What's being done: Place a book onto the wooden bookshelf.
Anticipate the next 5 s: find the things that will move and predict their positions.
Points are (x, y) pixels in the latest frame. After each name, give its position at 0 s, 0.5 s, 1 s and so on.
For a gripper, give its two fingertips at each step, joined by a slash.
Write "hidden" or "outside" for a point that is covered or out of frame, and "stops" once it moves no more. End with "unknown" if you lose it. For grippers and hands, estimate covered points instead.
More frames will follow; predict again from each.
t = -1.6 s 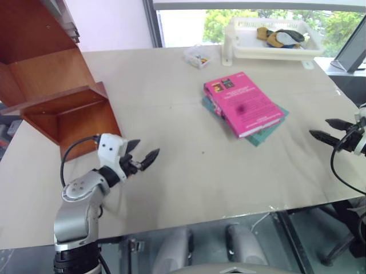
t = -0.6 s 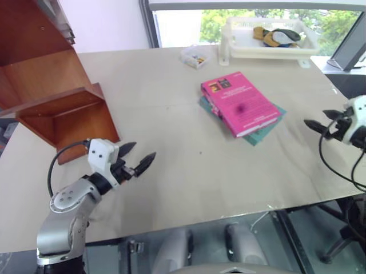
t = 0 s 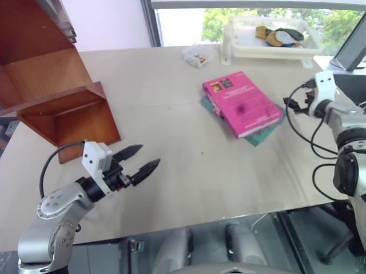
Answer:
pink book: (241, 103) (237, 103) (232, 104) (226, 105) (224, 105) (215, 109) (205, 112) (198, 115) stops
teal book: (245, 109) (240, 109) (235, 110) (229, 112) (227, 112) (219, 116) (211, 119) (205, 122) stops
left gripper: (143, 145)/(160, 159) (139, 145)/(158, 159) (137, 145)/(156, 159) (138, 146)/(156, 161) (143, 146)/(160, 161) (137, 141)/(155, 154) (131, 136)/(149, 147) (131, 130)/(148, 139) (158, 120)/(162, 132) (175, 121)/(173, 132) (178, 127)/(175, 136)
right gripper: (283, 99)/(303, 87) (277, 106)/(285, 89) (272, 114)/(269, 93) (270, 124)/(264, 103) (274, 103)/(265, 91) (261, 110)/(256, 101) (248, 116)/(246, 112) (242, 124)/(245, 122) (266, 134)/(275, 130) (278, 140)/(289, 133) (286, 144)/(294, 133)

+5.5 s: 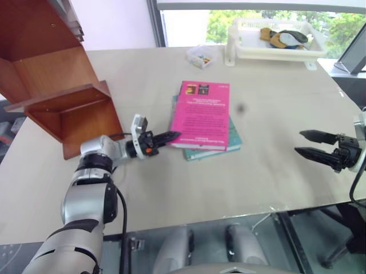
pink book: (202, 115) (212, 103) (224, 88) (237, 73) (166, 67) (111, 72) (77, 80) (62, 84) (54, 86) stops
left gripper: (181, 134)/(177, 140) (189, 114)/(186, 122) (199, 89)/(198, 99) (208, 64)/(209, 76) (135, 57)/(135, 70) (74, 66)/(75, 80) (36, 82)/(40, 97) (19, 88)/(23, 104) (7, 89)/(13, 108) outside (40, 96)/(40, 105)
right gripper: (295, 148)/(300, 132) (296, 149)/(299, 128) (295, 146)/(298, 124) (294, 144)/(296, 119) (284, 134)/(286, 111) (278, 125)/(280, 104) (282, 114)/(282, 92) (290, 103)/(287, 81) (293, 98)/(291, 77) (295, 99)/(292, 78) (295, 111)/(294, 91)

